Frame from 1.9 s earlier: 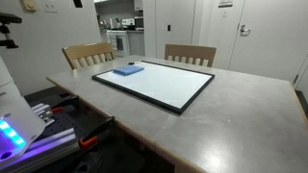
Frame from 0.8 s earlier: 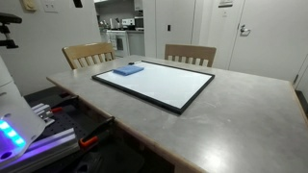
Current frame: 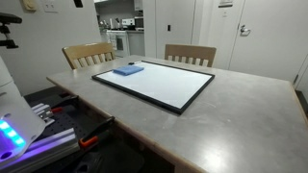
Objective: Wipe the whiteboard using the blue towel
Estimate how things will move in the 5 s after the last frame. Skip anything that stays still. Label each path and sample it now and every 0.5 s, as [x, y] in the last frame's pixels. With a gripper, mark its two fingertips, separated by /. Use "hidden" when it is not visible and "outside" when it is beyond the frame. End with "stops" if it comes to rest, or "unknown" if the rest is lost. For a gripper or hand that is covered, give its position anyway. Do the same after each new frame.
gripper: outside/[81, 6] outside/[86, 4] [111, 2]/[97, 9] [132, 17]/[116, 20] [138, 26]/[123, 26] [138, 26]/[123, 26] [138, 35]/[123, 33] [139, 48]/[126, 43] [139, 63]/[126, 58] [140, 66]/[128, 60] [136, 71]/[125, 65]

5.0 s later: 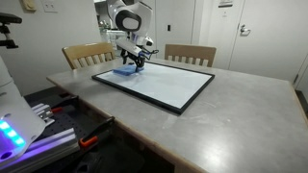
blue towel: [128, 70] [128, 70] [127, 70] [126, 70] [125, 69] [132, 67] [139, 65] [145, 63] stops
gripper: [136, 71]/[125, 65] [138, 72]/[127, 66] [134, 72]/[124, 64] [133, 71]/[125, 64] [131, 70]/[128, 67] [132, 68]/[132, 68] [143, 63]/[143, 63] [148, 57]/[148, 57] [144, 61]/[143, 61] [147, 60]/[147, 60] [148, 60]/[148, 60]

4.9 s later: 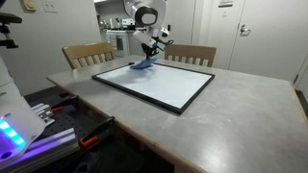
blue towel: [143, 64] [146, 65] [149, 66] [153, 67] [158, 68] [163, 69] [169, 70] [173, 71] [180, 71] [185, 73] [191, 74]
gripper: [148, 60]/[148, 60] [150, 61]/[150, 61] [154, 63]/[154, 63] [158, 64]/[158, 63] [162, 64]/[162, 64] [168, 64]/[168, 64] [173, 65]/[173, 65] [178, 66]/[178, 65] [184, 64]/[184, 64] [190, 65]/[190, 65] [197, 67]/[196, 67]

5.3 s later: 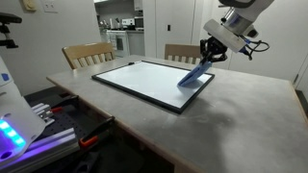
blue towel: [195, 74] [198, 64] [201, 54] [198, 65] [195, 76] [187, 84] [171, 82] [165, 80] [160, 78] [157, 77] [154, 75]
gripper: [202, 66]/[201, 66] [210, 57]/[210, 57] [207, 41]/[207, 41] [219, 56]/[218, 56] [210, 63]/[210, 64] [178, 74]/[178, 74] [161, 76]/[161, 76] [156, 74]/[156, 74] [153, 73]/[153, 73] [151, 71]/[151, 71] [147, 70]/[147, 70]

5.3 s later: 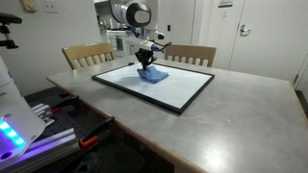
blue towel: [153, 74] [147, 73] [143, 73] [139, 71] [134, 70] [130, 69] [126, 68] [123, 67] [120, 66] [115, 64] [111, 60]
gripper: [145, 70]/[145, 70] [140, 70]/[140, 70] [136, 71]/[136, 71] [133, 70]/[133, 70] [127, 69]/[127, 69] [123, 67]/[122, 67] [120, 65]/[120, 65] [117, 65]/[117, 64] [114, 64]/[114, 63] [111, 59]/[110, 59] [108, 52]/[108, 52]

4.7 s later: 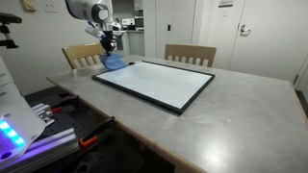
blue towel: [113, 62] [109, 58] [105, 62] [102, 66] [99, 70] [102, 75] [106, 75] [107, 72] [110, 73] [110, 75] [113, 76]
gripper: [109, 56]/[109, 55] [107, 49]/[107, 49] [101, 45]/[101, 45] [96, 52]/[96, 52] [100, 67]/[100, 66] [107, 78]/[107, 78] [110, 76]/[110, 76] [112, 70]/[112, 70] [112, 73]/[112, 73] [116, 78]/[115, 78] [120, 79]/[120, 78]

